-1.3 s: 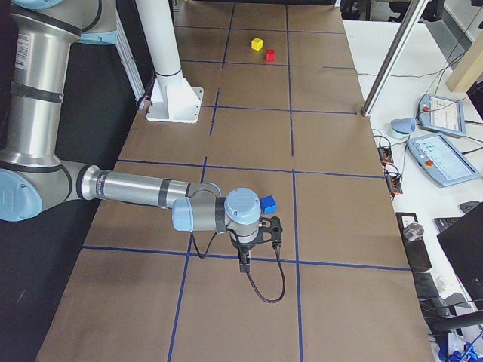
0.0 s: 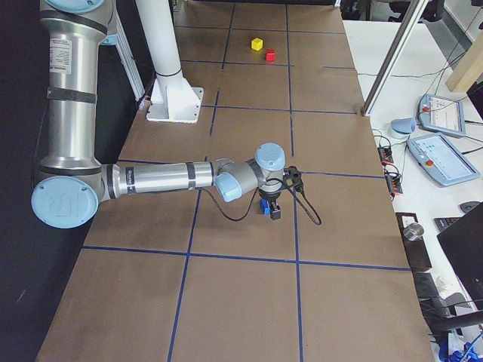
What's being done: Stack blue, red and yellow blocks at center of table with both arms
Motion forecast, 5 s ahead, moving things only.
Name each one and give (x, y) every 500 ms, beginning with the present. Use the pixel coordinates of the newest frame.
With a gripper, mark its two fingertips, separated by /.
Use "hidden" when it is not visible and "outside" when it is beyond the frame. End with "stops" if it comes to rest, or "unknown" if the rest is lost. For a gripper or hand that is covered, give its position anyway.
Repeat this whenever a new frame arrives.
blue block: (268, 205) (268, 205) (268, 205) (268, 205) (267, 204) (276, 176) (279, 146) (275, 114) (272, 111) (268, 107) (266, 106)
robot's right gripper: (266, 196)/(273, 216) (263, 191)/(270, 209) (263, 198)/(269, 216) (268, 196)/(275, 214) (270, 199)/(275, 210) (278, 180)/(281, 190) (286, 141)/(288, 150) (280, 110)/(280, 118) (270, 97)/(269, 104) (270, 101)/(269, 108) (271, 103)/(270, 110)

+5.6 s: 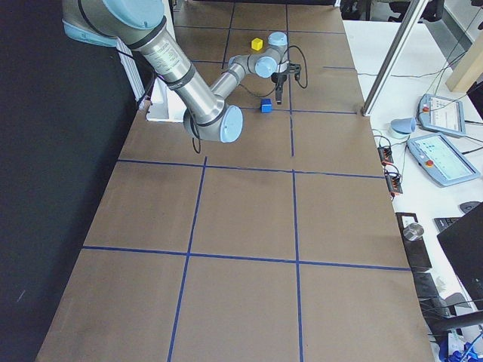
red block: hidden (270, 54) (270, 54) (270, 54) (270, 54) (270, 54) (270, 54) (270, 54) (271, 54) (273, 55) (274, 71)
robot's left gripper: outside outside outside/(262, 0) outside/(268, 1) (271, 11)/(268, 16) (268, 34)/(268, 41) (266, 45)/(267, 53) (265, 52)/(266, 60) (265, 57)/(266, 63) (269, 58)/(270, 63) (271, 69)/(272, 74)
robot's right gripper: (281, 93)/(280, 105) (303, 110)/(304, 124) (314, 153)/(320, 170) (291, 203)/(301, 224) (259, 234)/(265, 261) (255, 238)/(260, 265) (254, 239)/(259, 266) (254, 240)/(259, 267) (253, 241)/(258, 269) (253, 242)/(257, 269) (250, 243)/(254, 270)

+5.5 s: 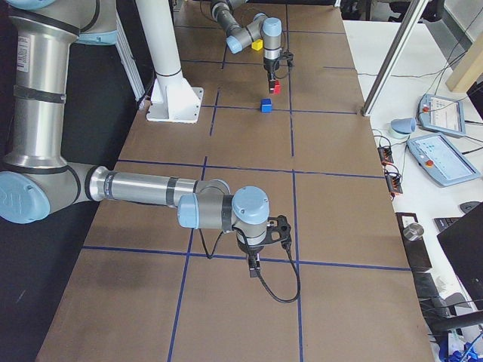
red block: (275, 86) (271, 92) (266, 97) stops
robot's left gripper: (269, 88)/(270, 94) (263, 98)/(264, 104) (262, 99)/(263, 105) (262, 98)/(262, 105) (263, 89)/(264, 99) (267, 65)/(266, 73) (266, 42)/(261, 49) (258, 38)/(251, 44) (258, 39)/(252, 44) (259, 41)/(253, 46) (259, 42)/(254, 47)

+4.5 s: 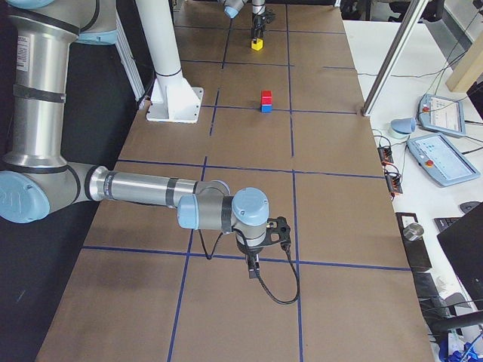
yellow block: (257, 44) (257, 44) (258, 44) (261, 54) (263, 64) (266, 74) (268, 82) (269, 87) stops
robot's left gripper: (259, 41)/(253, 46) (259, 42)/(254, 47) (258, 46)/(255, 49) (261, 46)/(258, 49) (266, 54)/(264, 58) (267, 75)/(267, 81) (269, 82)/(270, 88) (268, 88)/(269, 94) stops

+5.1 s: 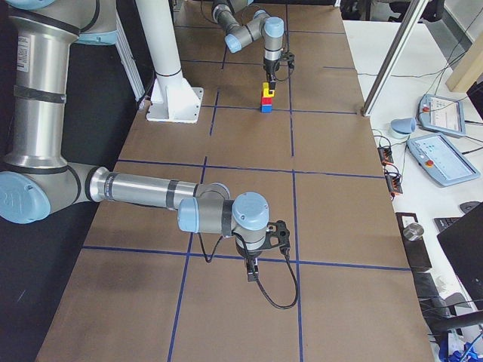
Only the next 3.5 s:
robot's left gripper: (268, 88)/(269, 95) (268, 82)/(270, 92) (269, 64)/(269, 73) (282, 30)/(278, 38) (280, 1)/(275, 8) outside/(263, 2) outside/(258, 3) outside/(258, 2)

